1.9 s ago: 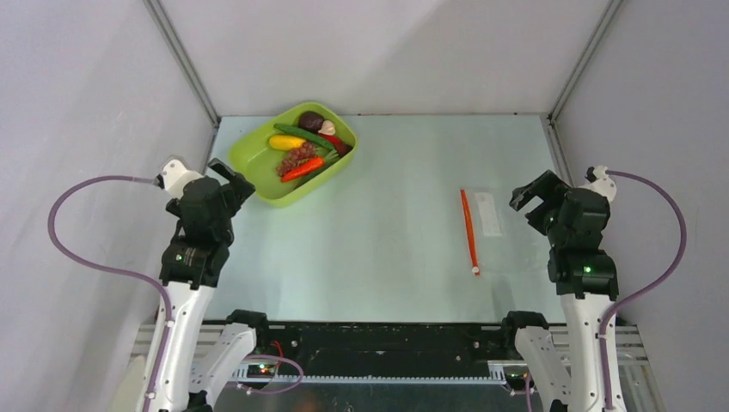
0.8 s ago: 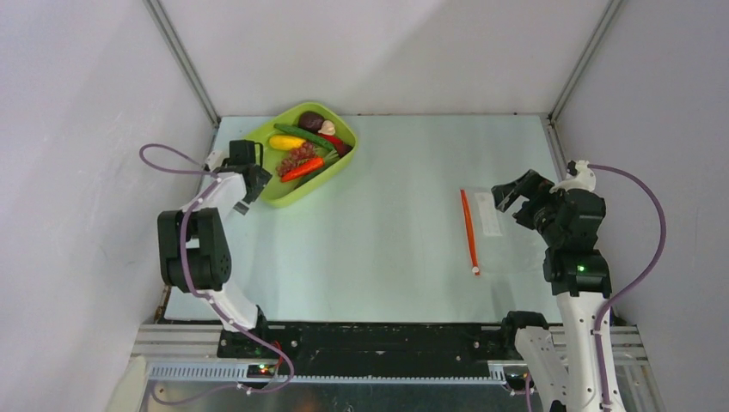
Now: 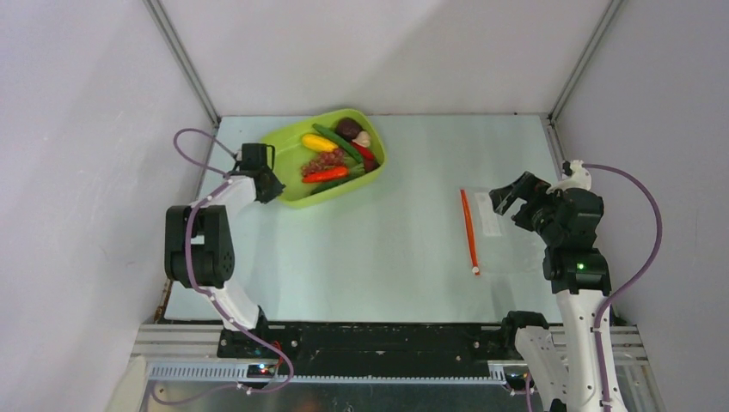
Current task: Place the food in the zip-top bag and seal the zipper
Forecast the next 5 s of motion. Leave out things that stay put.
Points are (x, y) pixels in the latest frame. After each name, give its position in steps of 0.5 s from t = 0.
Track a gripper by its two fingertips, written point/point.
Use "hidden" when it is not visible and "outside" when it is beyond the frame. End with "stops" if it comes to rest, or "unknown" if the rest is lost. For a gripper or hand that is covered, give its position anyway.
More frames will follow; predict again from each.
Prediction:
green plastic tub: (320, 158) (372, 187) (368, 197) stops
clear zip-top bag with orange zipper: (506, 230) (506, 230) (506, 230) (506, 230) (509, 230) (514, 227) (501, 224) (465, 231) (441, 233) (404, 232) (360, 231)
orange carrot: (330, 174) (374, 210) (370, 218) stops
long green cucumber: (338, 141) (399, 181) (395, 189) (395, 189) (395, 189) (395, 189) (395, 189) hidden hidden hidden hidden
bunch of red grapes: (322, 162) (372, 194) (369, 202) (369, 203) (369, 203) (369, 203) (369, 203) hidden hidden hidden hidden
yellow squash: (319, 143) (382, 173) (377, 181) (377, 181) (377, 181) (377, 181) (377, 181) hidden hidden hidden hidden
dark green cucumber: (334, 183) (370, 222) (367, 231) stops
red chili pepper: (363, 153) (416, 200) (414, 208) (413, 208) (413, 208) (413, 208) (413, 208) (413, 208) hidden hidden hidden
white garlic bulb: (361, 139) (423, 190) (419, 198) (419, 198) (419, 198) (419, 198) (419, 198) hidden hidden hidden hidden
large round purple vegetable: (349, 129) (415, 171) (412, 180) (412, 180) (412, 180) (412, 180) (412, 180) (412, 180) (412, 180) hidden hidden
small dark red fruit: (369, 165) (412, 220) (409, 230) stops
left gripper: (267, 199)/(271, 190) (312, 203)/(313, 197) (307, 215)/(309, 209) (293, 176)/(293, 196) (290, 157)/(288, 193) (302, 166)/(300, 203) (353, 164)/(352, 203) (411, 176)/(409, 216) (412, 193)/(411, 217) (376, 211)/(375, 217) (333, 216)/(331, 222)
right gripper: (494, 208)/(515, 224) (489, 214)/(512, 228) (474, 222)/(494, 229) (465, 224)/(481, 227) (463, 226)/(475, 226) (473, 222)/(480, 222) (472, 223)/(478, 225) (445, 227)/(450, 230) (428, 227)/(433, 230) (404, 221)/(409, 225) (375, 216)/(380, 220)

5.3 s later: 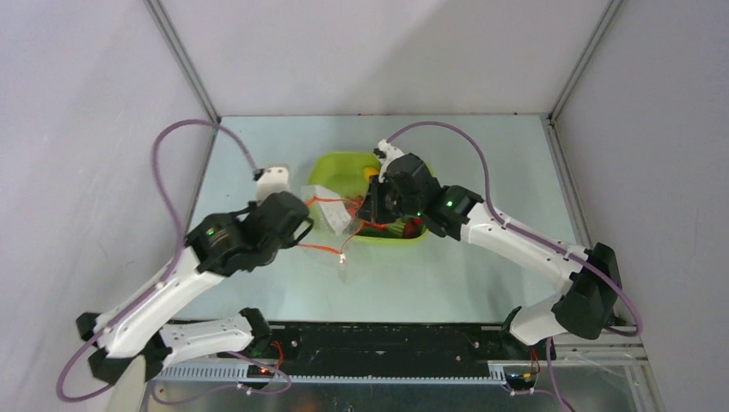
clear zip-top bag with orange zipper: (335, 230) (371, 221) (356, 216) (303, 226) (301, 230) (303, 230) (299, 232) (298, 231) (297, 227) stops
left gripper: (308, 219)/(305, 224) (350, 214)/(348, 220) (322, 219)/(321, 225) (290, 228)/(289, 234) (302, 230)/(301, 235) (300, 227)/(299, 233) (290, 225)/(289, 231) (300, 224)/(298, 229) (299, 218)/(297, 224) (295, 212)/(294, 218) (294, 211)/(293, 217)
right gripper: (359, 213)/(363, 217) (386, 214)/(390, 218) (362, 210)/(366, 214) (326, 218)/(331, 222) (315, 227)/(324, 232) (321, 233)/(332, 239) (327, 239)/(337, 245) (320, 240)/(341, 246) (347, 227)/(368, 227) (376, 211)/(395, 205) (361, 215)/(381, 214)

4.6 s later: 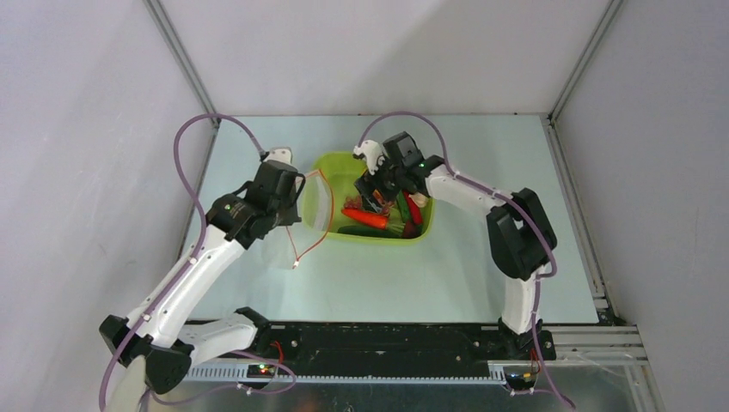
orange carrot: (370, 219) (369, 220) (372, 212) (370, 212) (367, 213) (366, 203) (365, 190) (364, 176) (328, 169) (309, 178) (298, 207)
right gripper: (370, 209)/(388, 205) (358, 216)/(379, 217) (357, 210)/(375, 216) (359, 207)/(376, 212) (361, 204)/(377, 208) (363, 206)/(377, 211) (368, 199)/(380, 205) (371, 193)/(382, 200) (322, 186)/(338, 203) (298, 193)/(317, 214) (291, 200)/(313, 223)

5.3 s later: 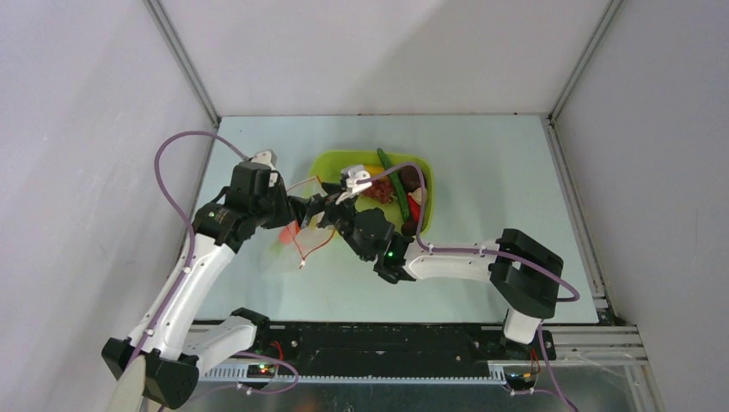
long green cucumber: (395, 184) (396, 186) (396, 187) (396, 187) (396, 187) (397, 184) (391, 168) (345, 167) (317, 193) (300, 216) (297, 226)
small dark red fruit: (410, 228) (410, 228) (410, 228) (410, 228) (410, 228) (409, 228) (404, 227) (395, 222) hidden hidden hidden
right gripper: (289, 200)/(313, 224) (332, 188)/(348, 206) (367, 184)/(382, 189) (380, 181)/(399, 179) (384, 174)/(399, 174) (388, 172)/(398, 172) (383, 156)/(395, 160) (333, 148)/(350, 170) (305, 174)/(324, 196) (293, 191)/(314, 213) (304, 187)/(324, 209)

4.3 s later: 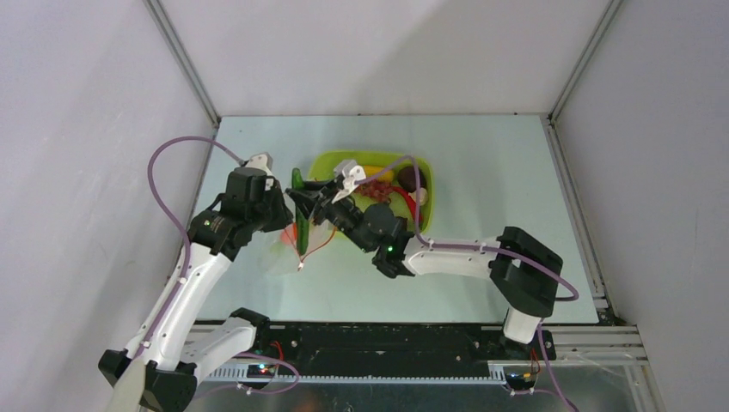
long green cucumber: (301, 212) (298, 222) (296, 232) (293, 235) stops
bunch of red grapes: (371, 190) (371, 190) (370, 190) (370, 190) (370, 191) (370, 191) (372, 192) (370, 182) (351, 189) (331, 204) (317, 212)
right gripper: (289, 192)/(310, 215) (300, 188)/(320, 210) (311, 184)/(331, 206) (351, 173)/(369, 190) (353, 182)/(371, 198) (354, 191)/(372, 205) (364, 192)/(377, 201) (374, 182)/(383, 188) (355, 186)/(365, 193) (332, 197)/(343, 205) (314, 201)/(325, 210)

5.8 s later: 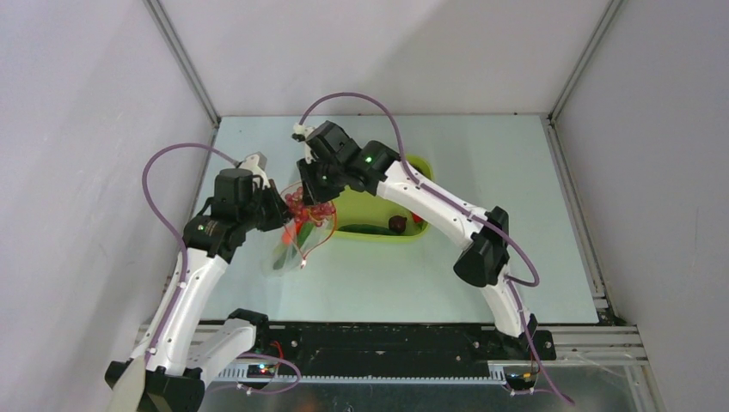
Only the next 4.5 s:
bunch of red grapes: (309, 208) (300, 212) (299, 222) (307, 245) stops
right gripper: (306, 200)/(317, 201) (303, 205)/(317, 205) (308, 206)/(331, 204) (339, 195)/(365, 189) (372, 196)/(394, 190) (376, 201)/(398, 194) (381, 206)/(401, 198) (387, 201)/(398, 197) (391, 197)/(399, 195) (385, 193)/(395, 193)

